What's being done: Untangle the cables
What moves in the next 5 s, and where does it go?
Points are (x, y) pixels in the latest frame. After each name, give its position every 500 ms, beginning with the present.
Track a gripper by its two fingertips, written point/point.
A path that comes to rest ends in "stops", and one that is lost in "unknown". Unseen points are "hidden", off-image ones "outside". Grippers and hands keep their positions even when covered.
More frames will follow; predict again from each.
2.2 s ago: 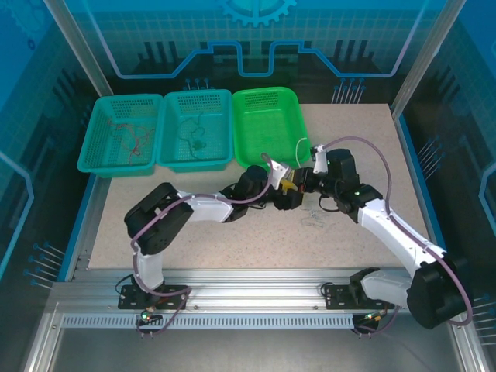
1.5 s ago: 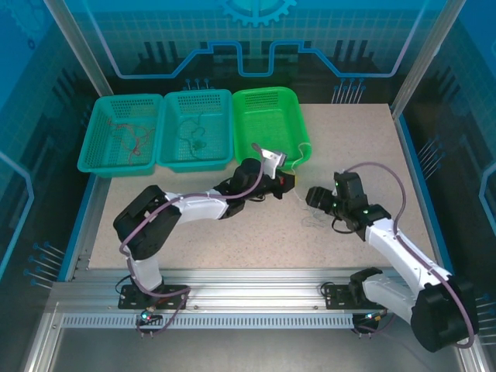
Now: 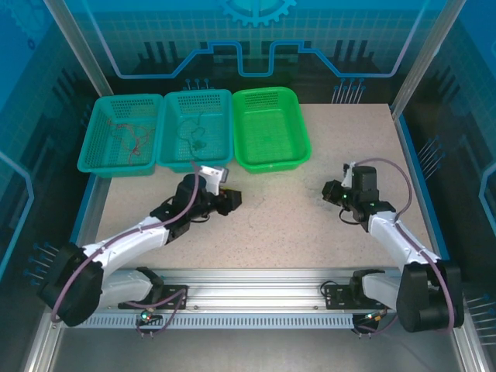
thin white cable: (281, 180) (289, 176) (291, 174) (289, 178) (290, 186) (297, 187) (305, 171) (294, 174) (282, 182) (278, 197) (281, 204)
thin white cable: (314, 198) (304, 188) (295, 190) (307, 194) (329, 198) (323, 198) (307, 181) (296, 185) (283, 194) (280, 204) (293, 203)
thin white cable: (325, 202) (309, 191) (299, 191) (315, 196) (343, 200) (334, 198) (310, 182) (299, 187) (284, 196) (282, 205) (296, 204)
robot's left gripper: (235, 191)/(242, 193) (260, 174)/(272, 189) (264, 166)/(275, 189) (273, 178)/(273, 178) (241, 154)/(241, 154) (261, 178)/(270, 188) (278, 170)/(289, 191) (290, 182)/(290, 182) (288, 177)/(288, 177) (290, 185)/(290, 185) (290, 187)/(290, 187)
robot's right gripper: (325, 188)/(325, 188) (311, 178)/(312, 178) (303, 179)/(303, 178) (313, 171)/(313, 171) (362, 200)/(363, 201) (335, 185)/(336, 186) (316, 161)/(317, 161) (314, 159)/(315, 159) (320, 200)/(336, 205) (280, 197)/(295, 189) (282, 191)/(286, 189)

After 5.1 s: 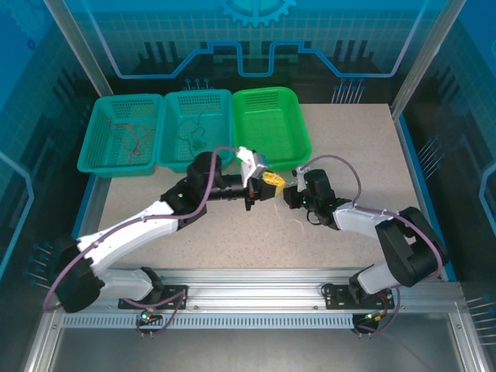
thin white cable: (282, 205) (261, 164) (260, 91) (261, 122) (260, 130) stops
thin white cable: (295, 203) (299, 206) (308, 203) (318, 208) (318, 202) (315, 193) (310, 186) (305, 180) (303, 181) (298, 184) (286, 176)
thin white cable: (298, 204) (301, 207) (310, 204) (320, 209) (320, 203) (318, 193) (315, 184) (313, 176) (314, 181) (314, 188) (313, 182)
robot's left gripper: (284, 183)/(284, 183) (249, 123)/(249, 124) (243, 50)/(243, 50) (253, 92)/(266, 94) (251, 94)/(273, 100) (285, 177)/(296, 201) (297, 184)/(306, 206) (303, 181)/(305, 184) (298, 182)/(298, 182) (287, 183)/(287, 183) (282, 176)/(282, 176)
robot's right gripper: (286, 191)/(289, 190) (295, 197)/(296, 197) (299, 192)/(300, 192) (309, 195)/(310, 195) (308, 194)/(309, 194) (302, 181)/(303, 181) (298, 174)/(299, 174) (297, 168)/(298, 168) (300, 171)/(302, 173) (306, 176)/(306, 177) (309, 174)/(310, 175)

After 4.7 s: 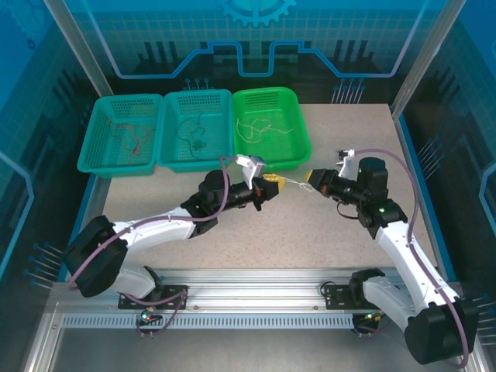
thin white cable: (294, 184) (281, 173) (268, 173) (252, 178) (247, 177) (241, 176) (249, 154) (266, 120) (274, 104) (258, 137) (255, 143)
thin white cable: (313, 188) (314, 181) (319, 185) (317, 186) (332, 192) (346, 198) (352, 200) (352, 201) (349, 198) (326, 156) (286, 141)
robot's left gripper: (282, 179)/(283, 179) (255, 161)/(255, 161) (243, 170)/(244, 170) (228, 172)/(229, 172) (226, 177)/(226, 177) (221, 171)/(221, 171) (208, 150)/(209, 150) (218, 88)/(218, 88) (258, 68)/(258, 68) (243, 105)/(257, 109) (197, 124)/(217, 130)
robot's right gripper: (307, 175)/(307, 175) (315, 174)/(317, 175) (325, 178)/(326, 179) (323, 182)/(323, 183) (332, 190)/(332, 191) (344, 195)/(344, 195) (361, 197)/(361, 197) (358, 195)/(358, 195) (349, 194)/(349, 195) (337, 154)/(337, 154) (278, 124)/(278, 124)

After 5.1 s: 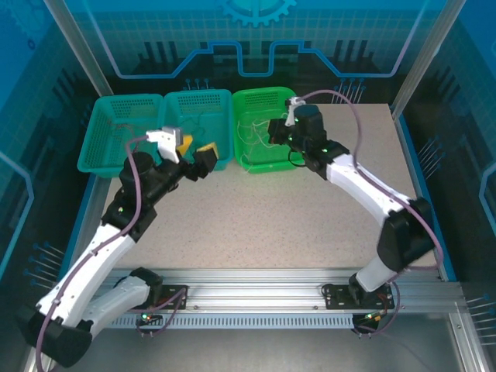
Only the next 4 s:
thin white cable: (277, 139) (272, 145) (273, 141) (272, 141) (273, 142) (275, 127) (269, 132) (265, 133) (263, 133)
robot's left gripper: (191, 137)/(214, 144) (172, 175)/(200, 177) (186, 173)/(212, 177) (250, 144)/(265, 155) (273, 137)/(277, 139) (267, 122)/(267, 122) (259, 109)/(273, 109) (224, 122)/(246, 127) (151, 178)/(181, 174)
robot's right gripper: (271, 123)/(272, 123) (254, 125)/(277, 124) (265, 125)/(284, 130) (260, 121)/(276, 129) (258, 123)/(272, 134) (275, 123)/(287, 136) (303, 136)/(319, 146) (309, 148)/(330, 153) (327, 174)/(356, 176)

